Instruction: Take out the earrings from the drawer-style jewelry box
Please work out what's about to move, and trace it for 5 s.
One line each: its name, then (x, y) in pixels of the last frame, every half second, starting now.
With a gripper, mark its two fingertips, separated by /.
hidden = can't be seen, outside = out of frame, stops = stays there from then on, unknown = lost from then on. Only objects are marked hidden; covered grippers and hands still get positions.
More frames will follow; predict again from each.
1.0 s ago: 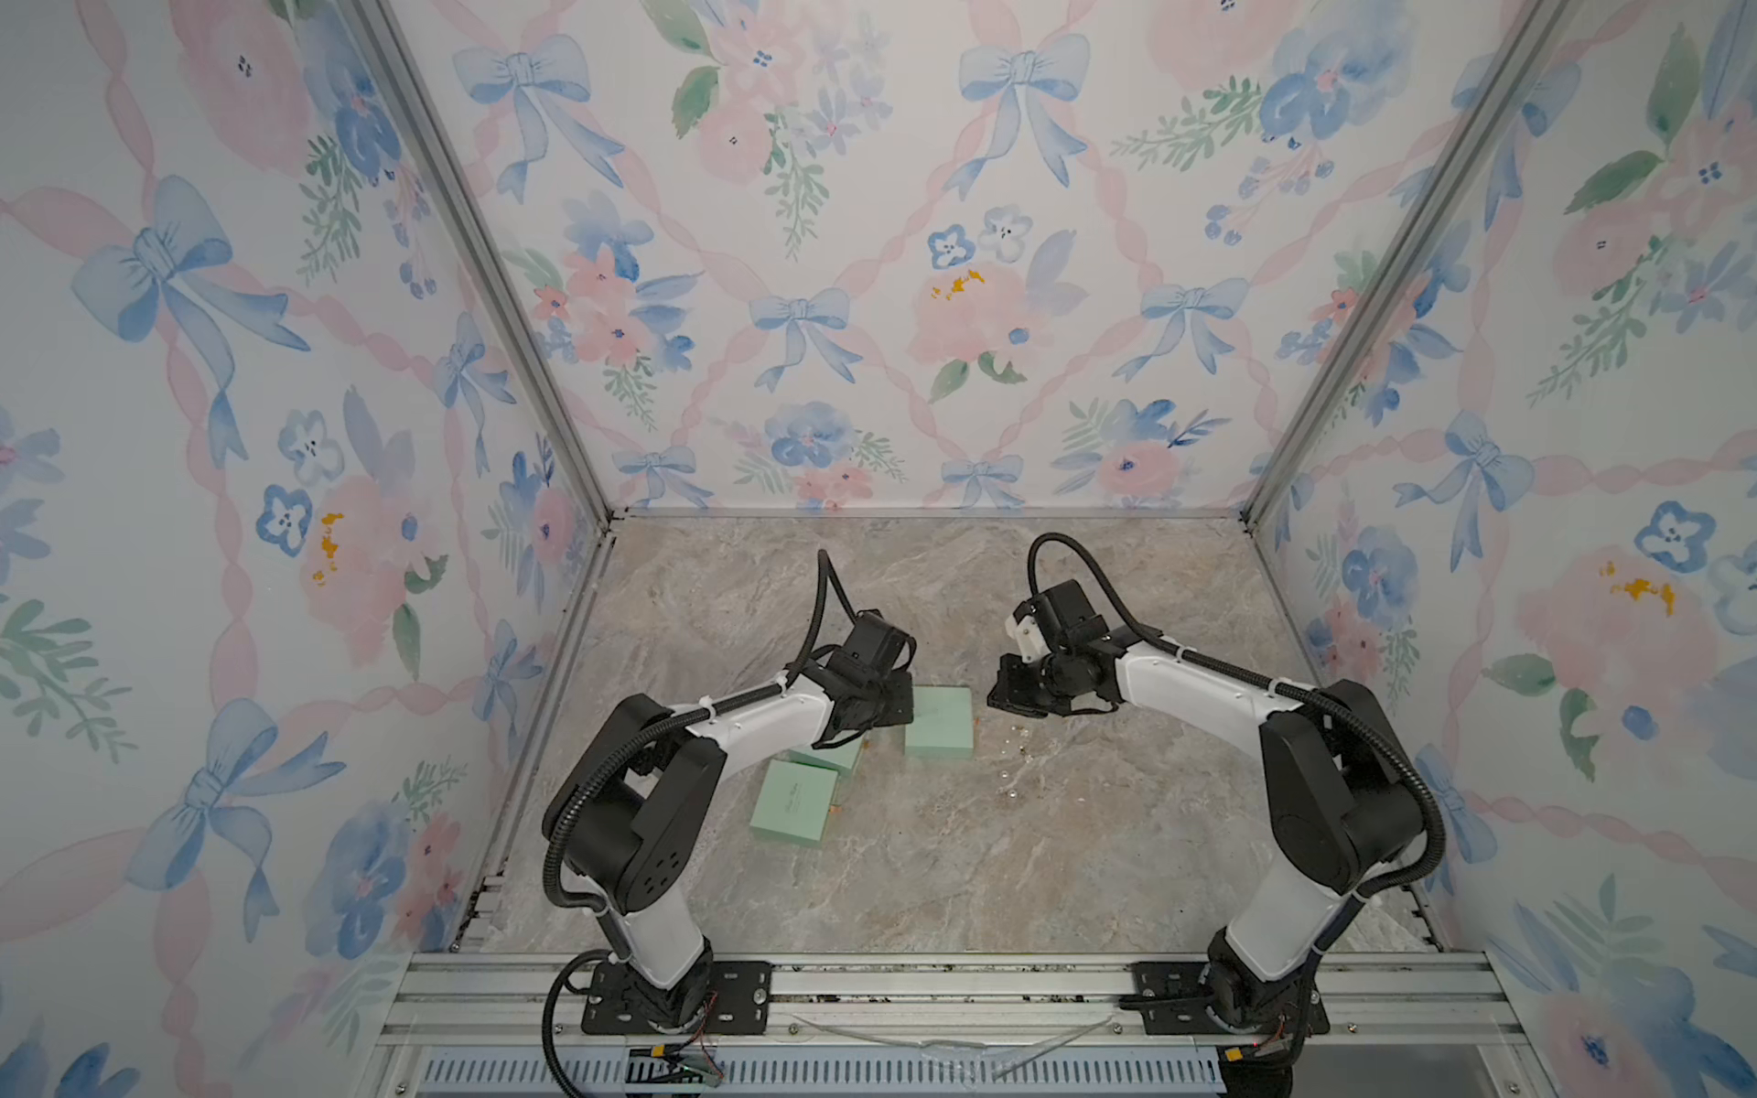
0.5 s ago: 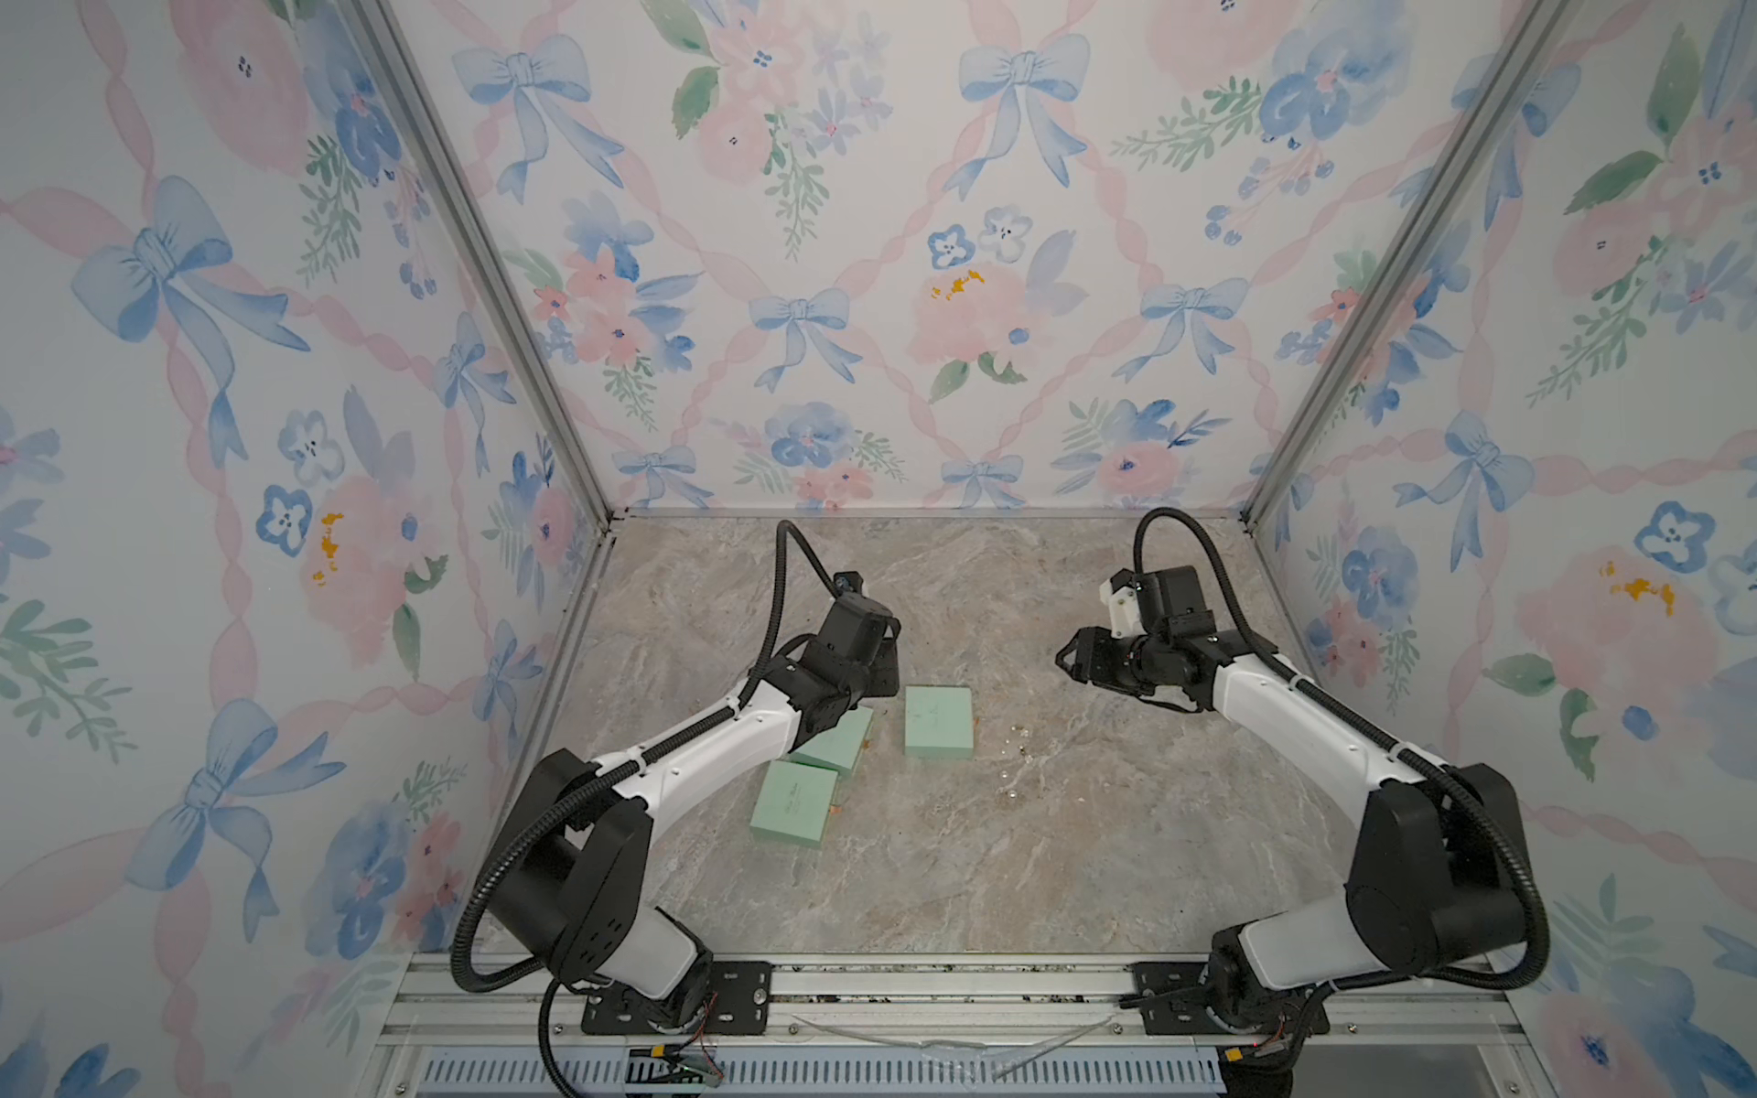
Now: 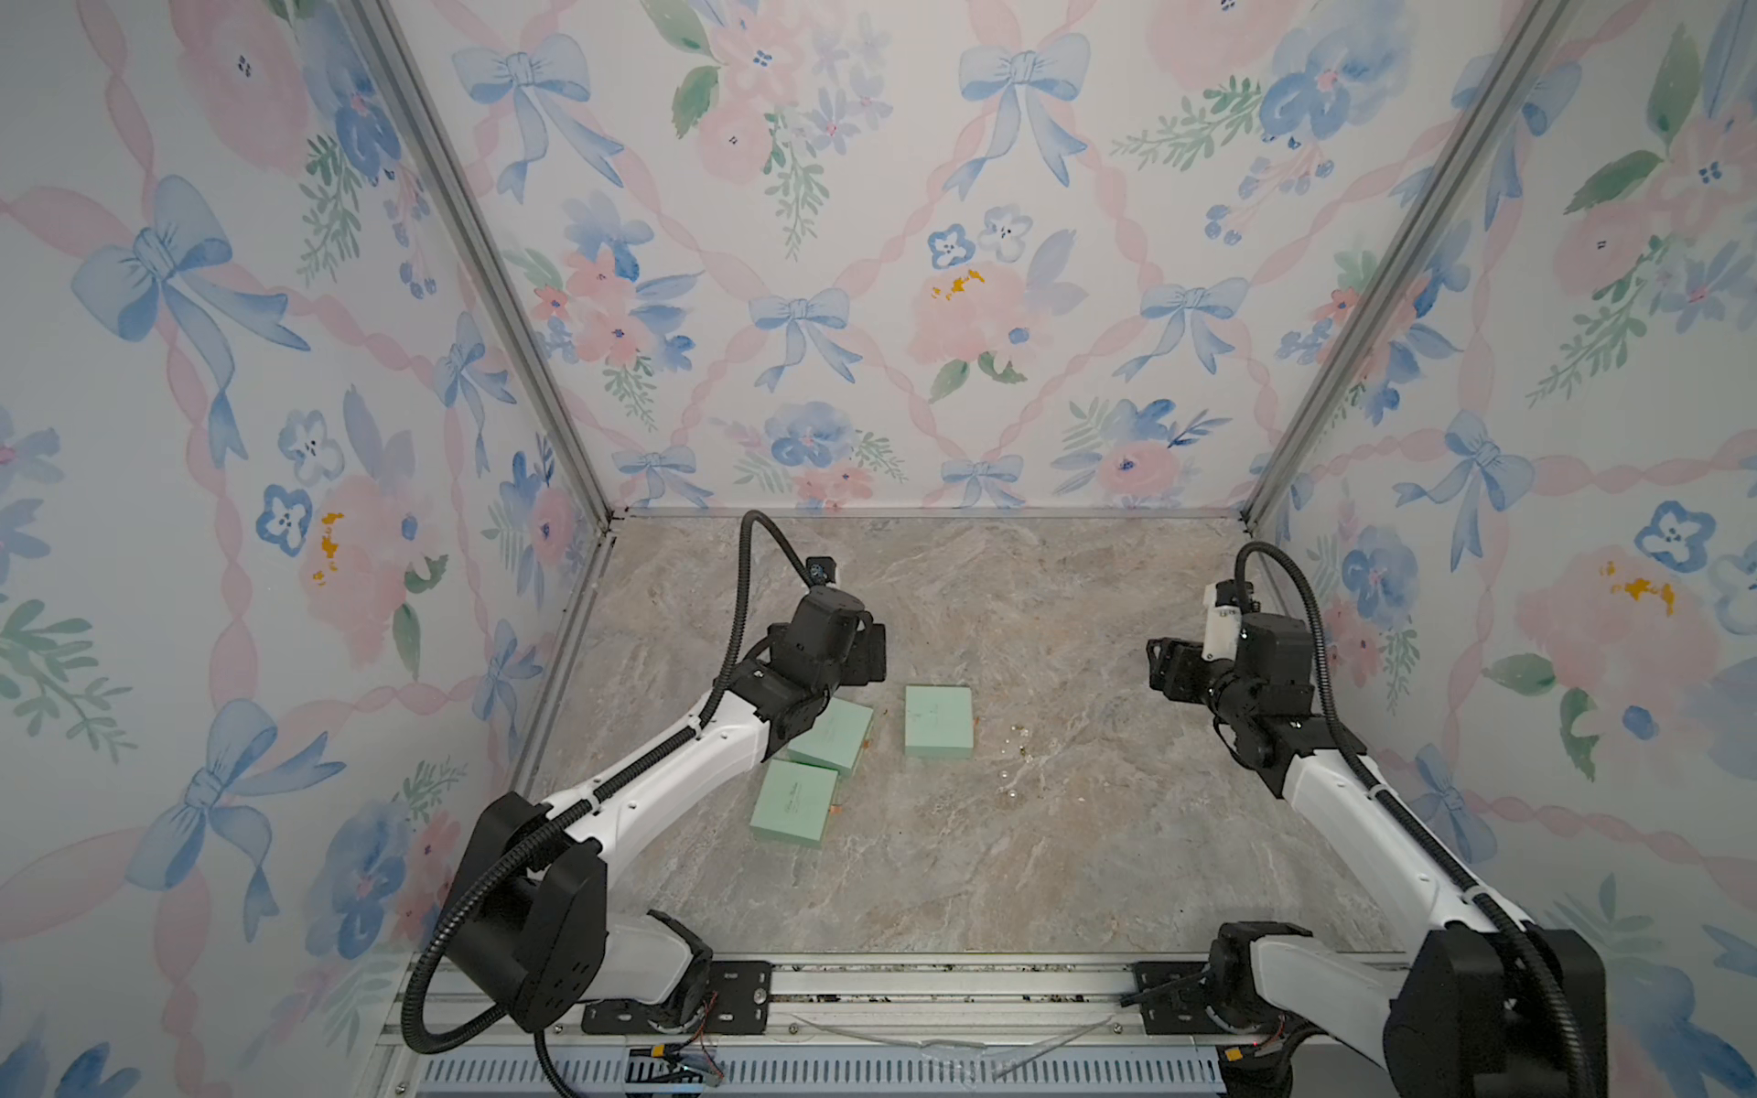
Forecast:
left gripper: (873, 673)/(884, 675) (804, 665)/(836, 666) (736, 658)/(789, 656) (690, 659)/(756, 656) (682, 664)/(751, 666) stops

